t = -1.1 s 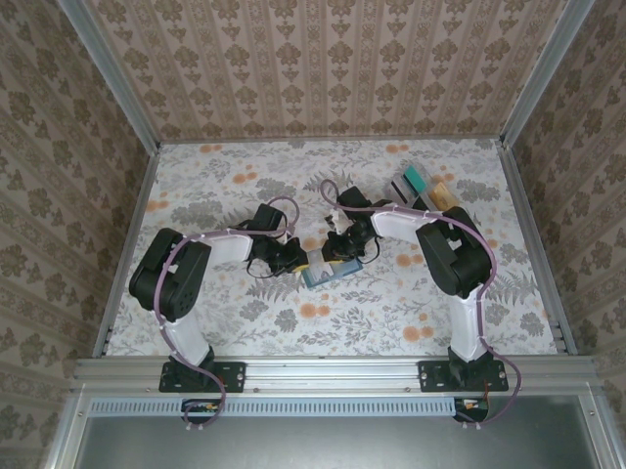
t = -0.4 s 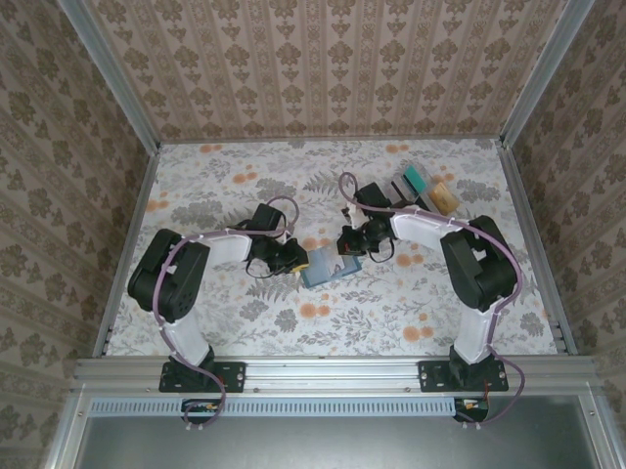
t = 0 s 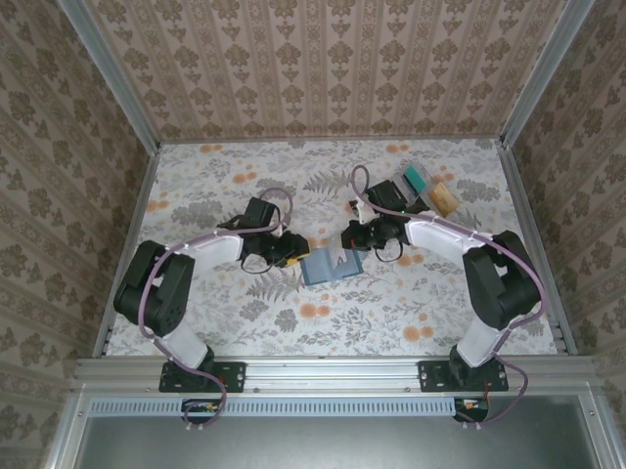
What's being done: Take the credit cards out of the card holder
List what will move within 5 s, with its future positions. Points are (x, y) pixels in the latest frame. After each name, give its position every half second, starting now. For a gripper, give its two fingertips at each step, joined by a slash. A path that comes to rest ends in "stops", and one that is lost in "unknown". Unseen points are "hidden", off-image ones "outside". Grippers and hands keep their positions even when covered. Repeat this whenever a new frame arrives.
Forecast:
white credit card: (337, 252) (329, 234) (326, 224) (323, 216) (320, 208) hidden hidden (399, 191) stops
robot's left gripper: (301, 258)/(309, 254) (313, 236)/(325, 224) (322, 220)/(324, 217) (319, 208)/(319, 208) (316, 203)/(316, 203) (286, 234)/(302, 218) (268, 248)/(292, 230) (266, 249)/(290, 231) (268, 252)/(292, 235) stops
robot's right gripper: (342, 244)/(343, 245) (336, 231)/(337, 231) (334, 221)/(335, 221) (334, 215)/(337, 220) (331, 213)/(331, 214) (351, 202)/(352, 202) (387, 191)/(388, 191) (400, 187)/(401, 187) (401, 193)/(401, 193) (400, 194)/(403, 193) (394, 192)/(409, 189)

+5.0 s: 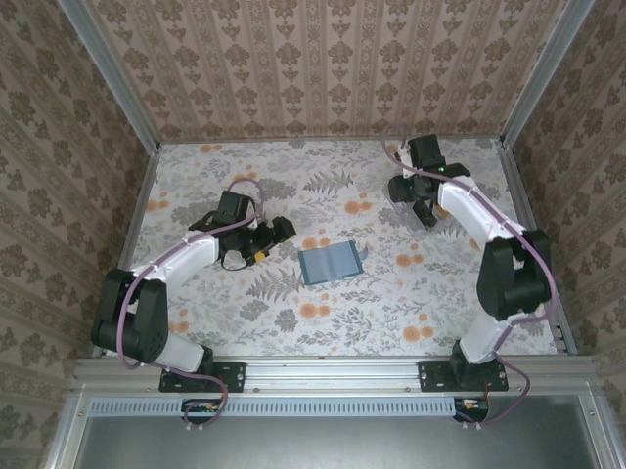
robot's left gripper: (268, 253)/(292, 236) (289, 263)/(306, 254) (302, 263)/(313, 257) (306, 265)/(312, 262) (315, 258)/(318, 256) (272, 235)/(291, 224) (183, 240)/(214, 222) (162, 250)/(196, 237) (176, 236)/(210, 230) (188, 228)/(222, 228) (189, 220)/(223, 219)
robot's right gripper: (395, 191)/(409, 188) (346, 245)/(363, 242) (344, 260)/(359, 258) (347, 263)/(357, 263) (342, 269)/(351, 269) (349, 233)/(374, 233) (428, 206)/(467, 216) (432, 227)/(468, 233) (423, 213)/(459, 215) stops

